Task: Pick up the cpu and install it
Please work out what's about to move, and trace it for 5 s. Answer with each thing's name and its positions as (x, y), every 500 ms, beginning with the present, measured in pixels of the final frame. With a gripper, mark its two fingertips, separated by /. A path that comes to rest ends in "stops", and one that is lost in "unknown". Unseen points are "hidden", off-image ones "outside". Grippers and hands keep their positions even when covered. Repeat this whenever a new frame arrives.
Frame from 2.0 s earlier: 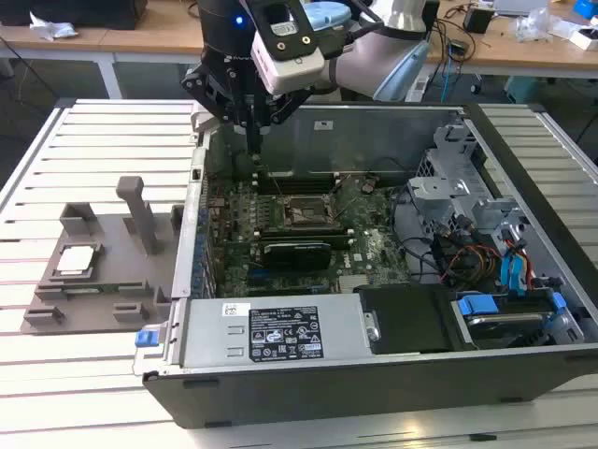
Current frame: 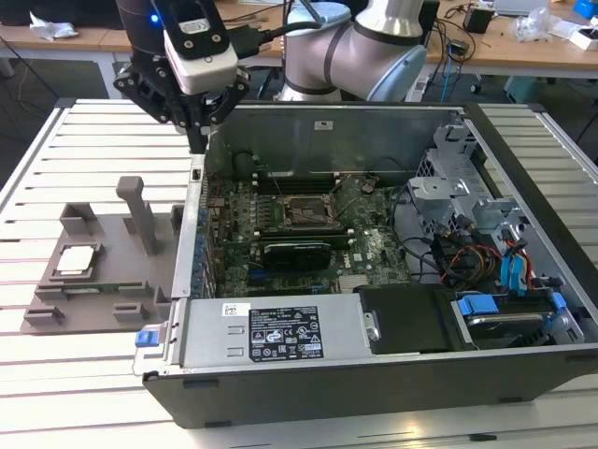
gripper: (204, 153)/(204, 153) (191, 154)/(190, 154) (177, 154)/(176, 154) (167, 154)/(167, 154) (153, 154)/(153, 154) (141, 154)/(141, 154) (130, 155)/(129, 155) (119, 155)/(119, 155) (102, 155)/(102, 155) (93, 155)/(93, 155) (86, 155)/(86, 155)

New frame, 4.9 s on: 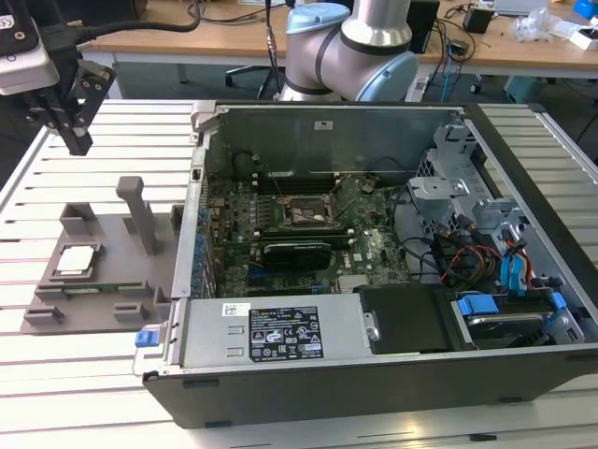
gripper: (87, 155)/(87, 155) (81, 156)/(80, 156) (72, 156)/(71, 156) (64, 156)/(63, 156) (56, 156)/(55, 156) (47, 156)/(47, 156) (39, 156)/(38, 156) (31, 156)/(31, 156) (23, 157)/(23, 157) (13, 157)/(13, 157) (6, 157)/(6, 157)

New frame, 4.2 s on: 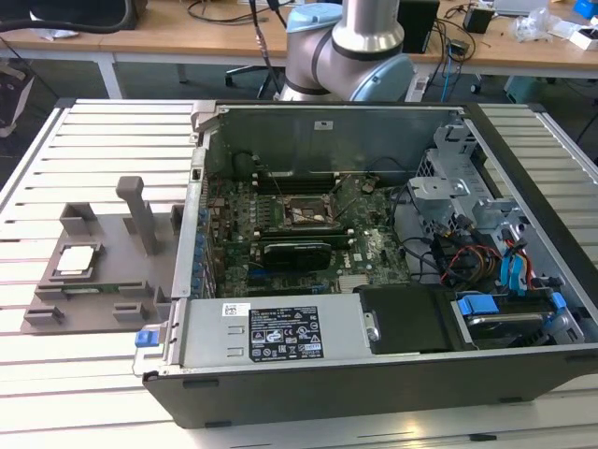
gripper: (18, 157)/(18, 157) (11, 157)/(10, 157) (4, 157)/(4, 157) outside outside outside outside outside outside outside outside

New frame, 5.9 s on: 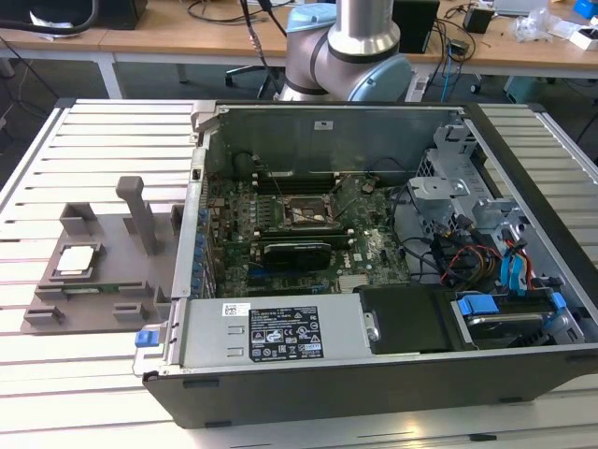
gripper: (9, 154)/outside (9, 154)/outside (11, 156)/outside (12, 159)/outside (14, 161)/outside (15, 162)/outside (16, 164)/outside (17, 166)/outside (18, 167)/outside stops

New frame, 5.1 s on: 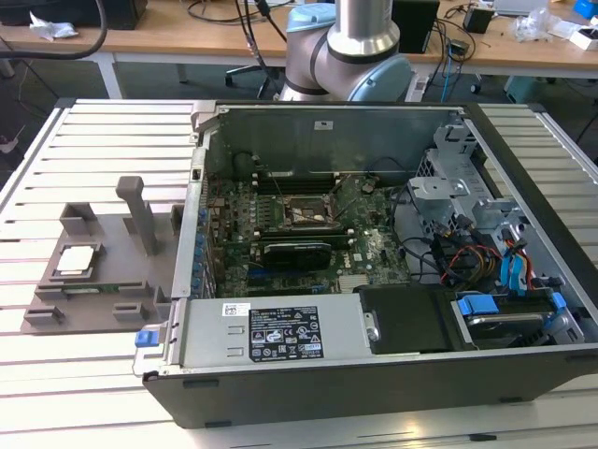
gripper: (20, 171)/outside (21, 172)/outside (22, 173)/outside (23, 174)/outside (24, 176)/outside (25, 177)/outside (26, 178)/outside (27, 180)/outside (28, 182)/outside stops

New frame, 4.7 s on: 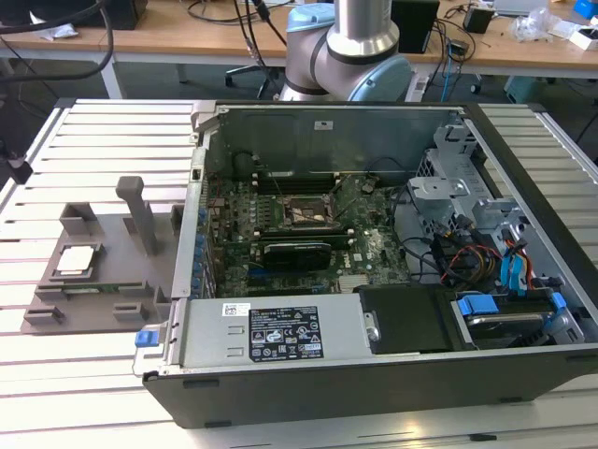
gripper: (29, 183)/outside (30, 185)/outside (31, 186)/outside (32, 187)/outside (33, 189)/outside (34, 190)/outside (35, 192)/outside (37, 194)/outside (38, 196)/outside stops

